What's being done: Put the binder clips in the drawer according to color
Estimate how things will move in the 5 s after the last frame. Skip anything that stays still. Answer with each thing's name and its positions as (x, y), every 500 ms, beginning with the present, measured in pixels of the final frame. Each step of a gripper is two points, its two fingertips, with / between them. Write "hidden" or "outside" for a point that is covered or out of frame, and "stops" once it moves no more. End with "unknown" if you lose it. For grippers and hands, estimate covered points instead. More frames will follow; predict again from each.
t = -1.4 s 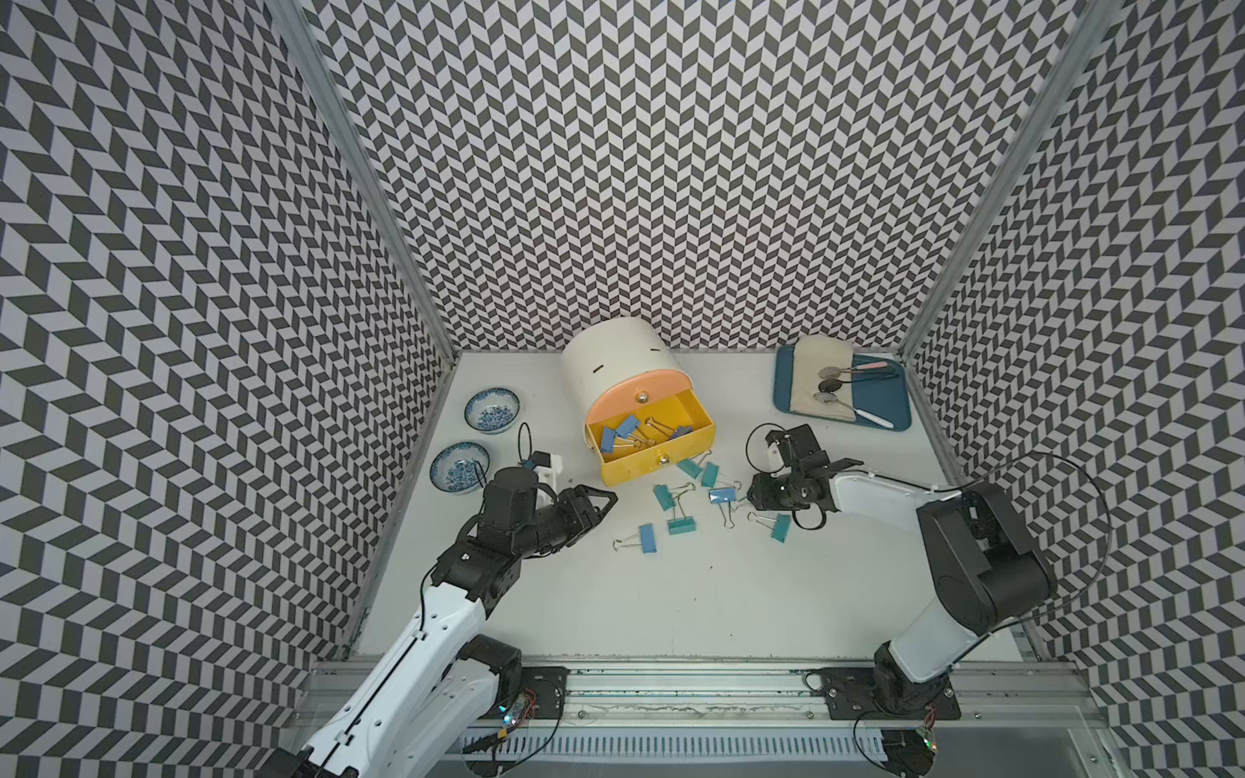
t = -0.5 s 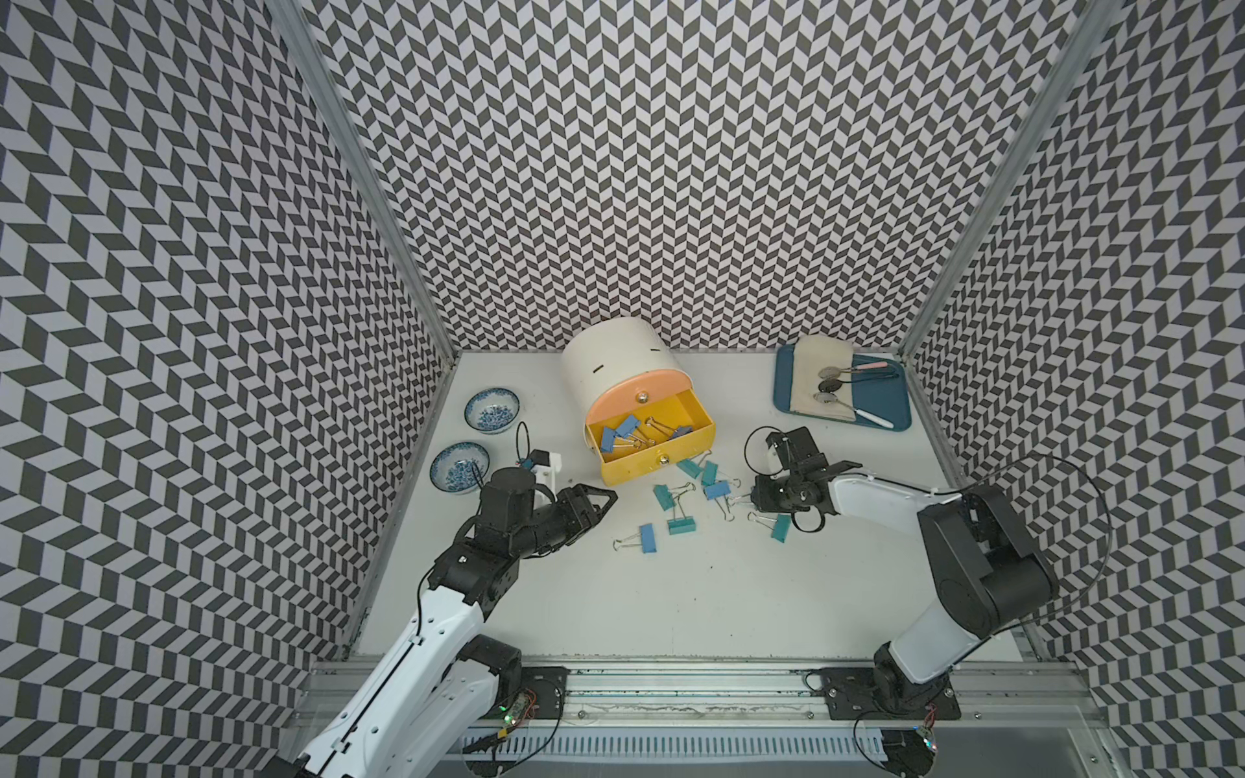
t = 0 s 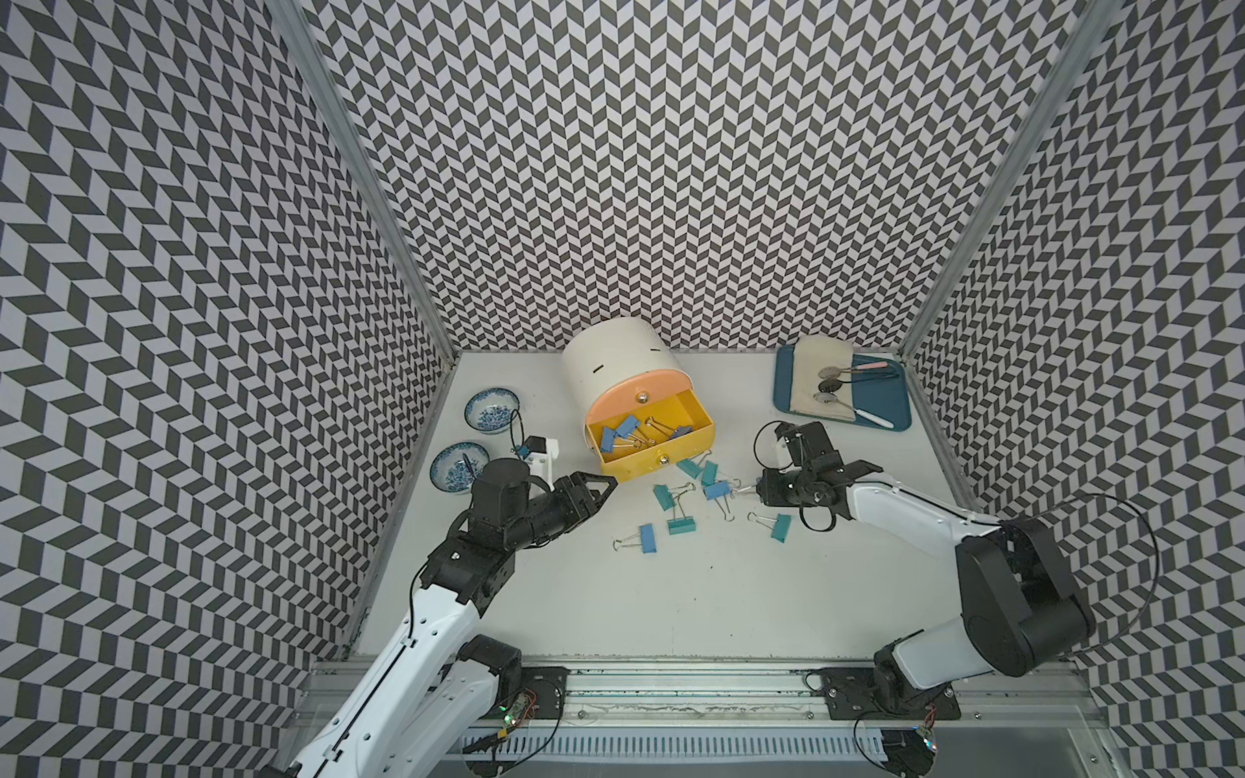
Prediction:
blue binder clip: (757, 488) (741, 446) (724, 404) (702, 398) (685, 413) (676, 418) stops
robot's left gripper: (600, 493)/(616, 482) (603, 469)/(619, 458) (609, 446)/(624, 434) (605, 434)/(618, 421) (587, 435)/(599, 422) (580, 438)/(592, 424) (577, 453)/(590, 440) (577, 499)/(590, 484) (597, 541)/(612, 528) (600, 543)/(616, 529) (604, 525)/(620, 511)
robot's right gripper: (757, 490)/(769, 490) (757, 443)/(769, 444) (743, 394)/(754, 394) (689, 401)/(701, 400) (683, 406)/(696, 404) (677, 397)/(699, 393) (684, 403)/(709, 398) (699, 446)/(724, 440) (697, 488)/(722, 482) (668, 529)/(693, 520) (653, 545)/(681, 539)

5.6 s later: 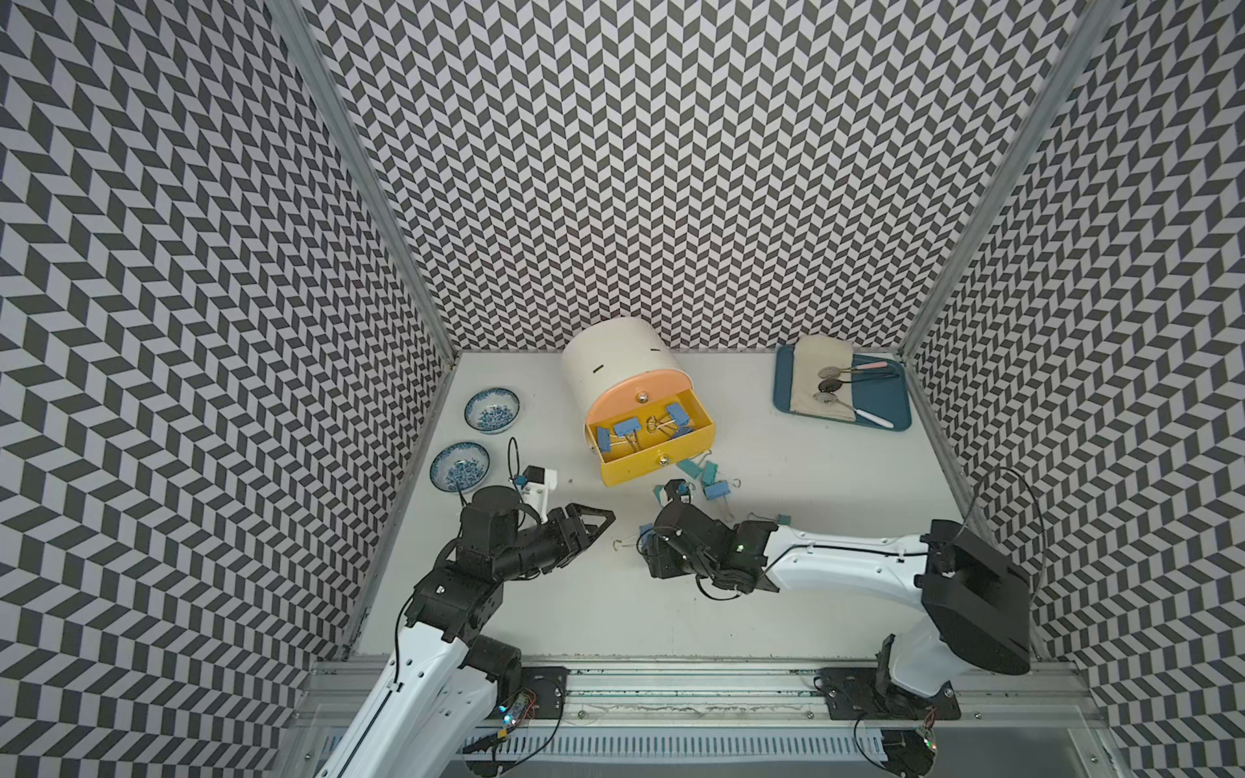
robot's right gripper: (643, 551)/(672, 546) (640, 550)/(666, 545) (635, 540)/(657, 536) (638, 540)/(658, 537) (639, 543)/(657, 540) (636, 541)/(653, 539) (640, 542)/(650, 541) (652, 572)/(662, 571) (641, 577)/(662, 573) stops

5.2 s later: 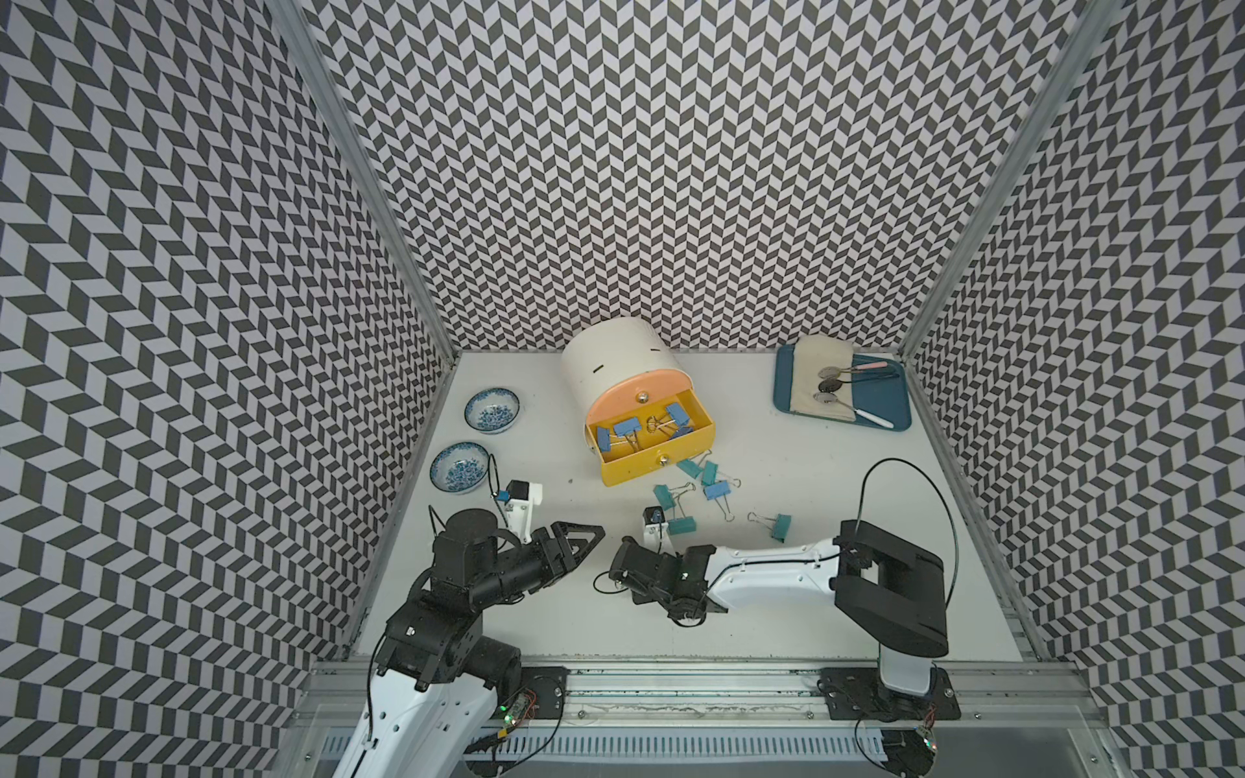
blue binder clip: hidden hidden hidden hidden hidden (698, 472) (692, 422) (675, 416) stops
robot's left gripper: (588, 543)/(603, 531) (588, 543)/(603, 532) (588, 543)/(603, 532) (589, 539)/(604, 528) (595, 525)/(610, 512) (606, 482)/(620, 469) (620, 449)/(633, 437) (623, 435)/(637, 421) (621, 426)/(634, 413) (611, 421)/(625, 410) (594, 447)/(608, 435)
robot's right gripper: (638, 571)/(659, 567) (639, 572)/(658, 569) (641, 572)/(658, 569) (653, 574)/(667, 572) (670, 552)/(683, 551) (700, 462)/(714, 463) (700, 400)/(713, 401) (684, 388)/(700, 389) (674, 377)/(703, 378) (721, 391)/(755, 394) (730, 455)/(765, 458)

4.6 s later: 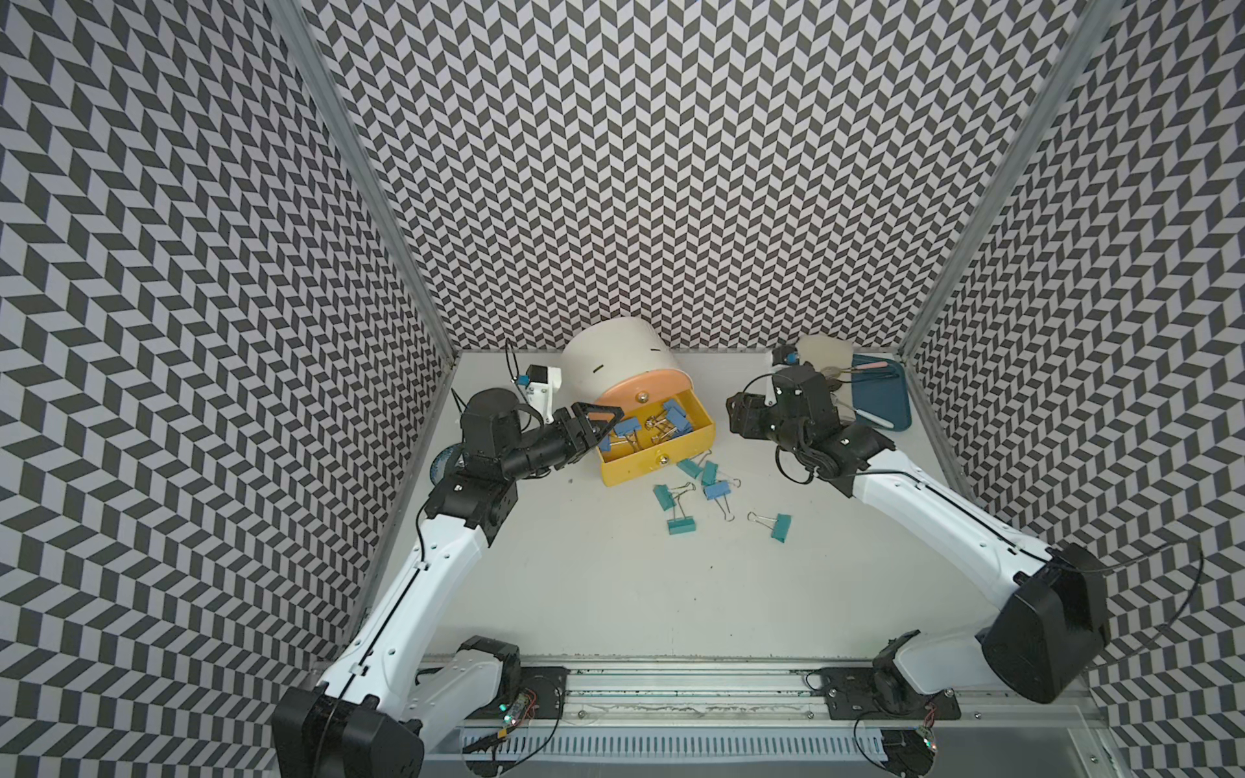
blue binder clip: (718, 494) (718, 494) (718, 494) (718, 494) (718, 494) (718, 494) (718, 495) (723, 496) (731, 484) (716, 419) (687, 404)
robot's left gripper: (608, 423)/(621, 412) (590, 454)/(603, 442) (578, 470)/(591, 455) (579, 470)/(592, 456) (579, 471)/(593, 456) (579, 471)/(593, 456) (579, 471)/(592, 456) (578, 471)/(592, 456) (578, 456)/(591, 441) (604, 433)/(618, 419) (617, 430)/(630, 417)
robot's right gripper: (728, 402)/(762, 405) (727, 462)/(762, 463) (712, 484)/(746, 482) (707, 486)/(739, 481) (705, 486)/(733, 479) (701, 491)/(728, 484) (702, 489)/(726, 483) (711, 495)/(733, 491) (720, 478)/(743, 474) (710, 405)/(733, 402) (671, 373)/(691, 373)

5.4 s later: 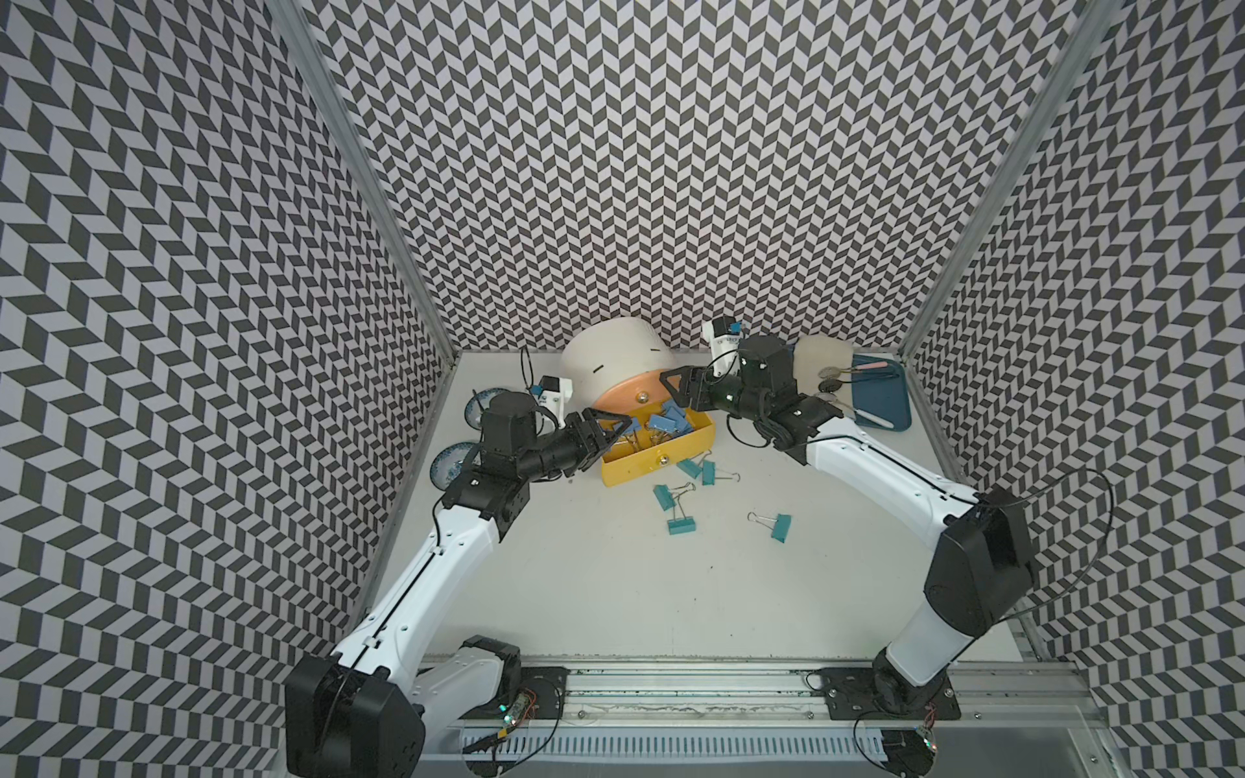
blue binder clip: (661, 424) (644, 424) (644, 424) (644, 424) (644, 424) (644, 424) (644, 424) (644, 423) (642, 420) stops
robot's left gripper: (617, 434)/(630, 420) (612, 437)/(625, 423) (613, 456)/(620, 450) (613, 501)/(613, 500) (615, 501)/(615, 500) (614, 484)/(614, 484) (613, 479)/(613, 479) (615, 472)/(615, 472) (615, 467)/(616, 466) (613, 455)/(613, 454) (609, 445)/(609, 445)
robot's right gripper: (660, 376)/(686, 375) (671, 371)/(698, 369) (711, 406)/(726, 408) (721, 453)/(722, 453) (710, 453)/(712, 454) (712, 444)/(713, 445) (711, 447)/(712, 447) (704, 438)/(705, 438) (700, 433)/(701, 434) (694, 421)/(695, 422) (687, 413)/(688, 413)

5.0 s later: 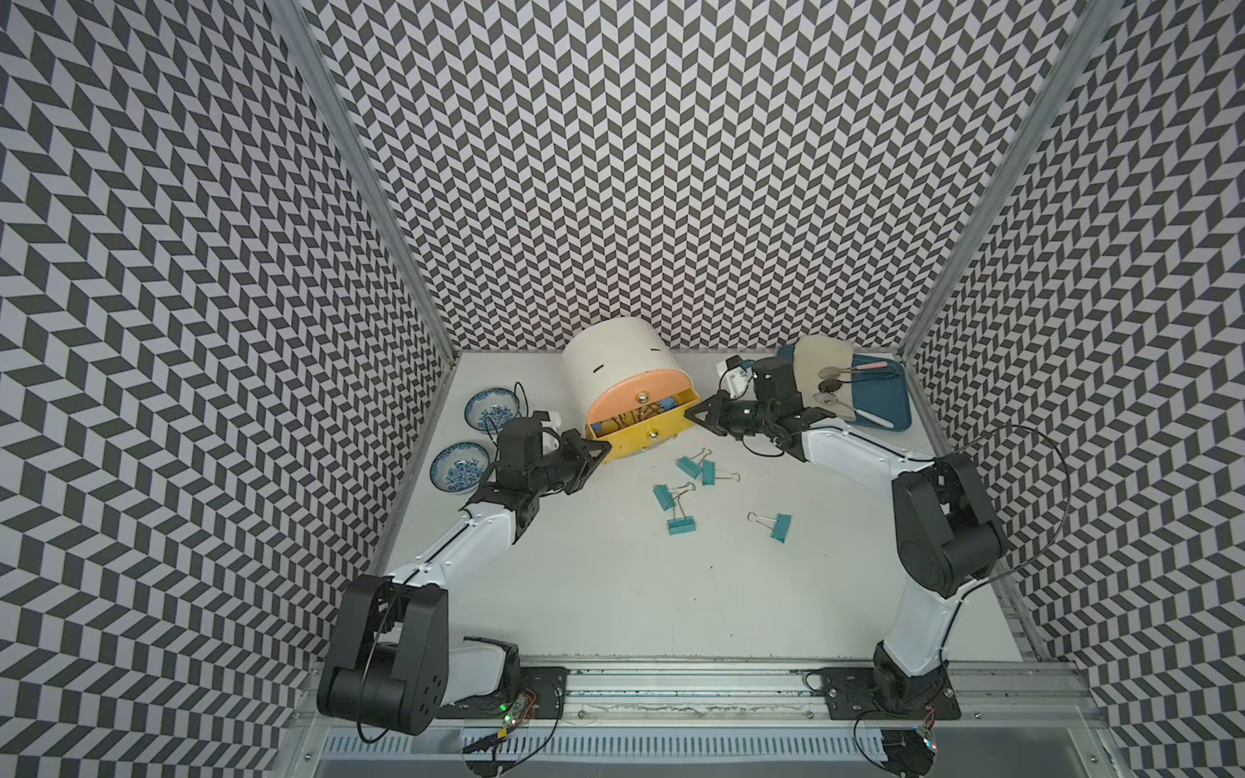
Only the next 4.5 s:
robot's left gripper: (609, 445)/(609, 445) (607, 439)/(607, 439) (603, 436)/(604, 436) (599, 438)/(599, 438) (583, 451)/(583, 451) (578, 455)/(582, 449) (574, 463)/(579, 455) (571, 472)/(576, 463) stops
robot's right gripper: (687, 413)/(688, 413) (681, 405)/(682, 406) (675, 400)/(676, 401) (653, 403)/(653, 404) (653, 409)/(653, 410) (670, 435)/(675, 440) (654, 442)/(664, 451) (648, 438)/(658, 448) stops

